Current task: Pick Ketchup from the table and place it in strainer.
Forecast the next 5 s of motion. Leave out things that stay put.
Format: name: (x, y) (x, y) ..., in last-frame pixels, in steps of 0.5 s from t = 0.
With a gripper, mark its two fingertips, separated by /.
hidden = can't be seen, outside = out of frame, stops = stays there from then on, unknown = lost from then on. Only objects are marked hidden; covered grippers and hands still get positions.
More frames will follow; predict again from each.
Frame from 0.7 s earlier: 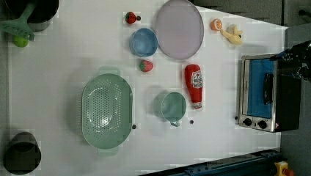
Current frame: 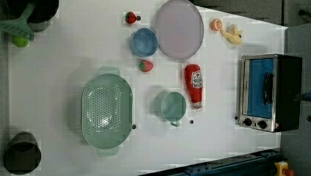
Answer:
red ketchup bottle: (194, 85) (194, 85) (194, 85) (194, 85) (195, 85) (195, 84) (201, 90) (230, 86) (214, 92) (191, 100) (144, 109)
black two-finger gripper: (294, 100)/(308, 100) (249, 94)/(265, 97) (217, 89)/(233, 93) (202, 87)/(216, 88) (187, 91)/(201, 92) (186, 91)/(196, 92) (193, 96)/(202, 96) (221, 92)/(231, 92) (203, 99)/(213, 100) (178, 106)/(190, 108) (132, 116)/(143, 118)

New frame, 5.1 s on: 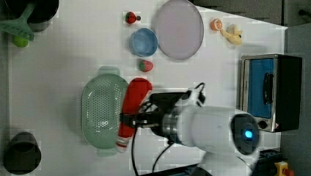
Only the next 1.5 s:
red ketchup bottle: (133, 112) (108, 111) (104, 110) (105, 110)
black two-finger gripper: (121, 118)/(131, 120) (107, 115)/(123, 116) (122, 107)/(141, 110) (180, 86)/(202, 94)

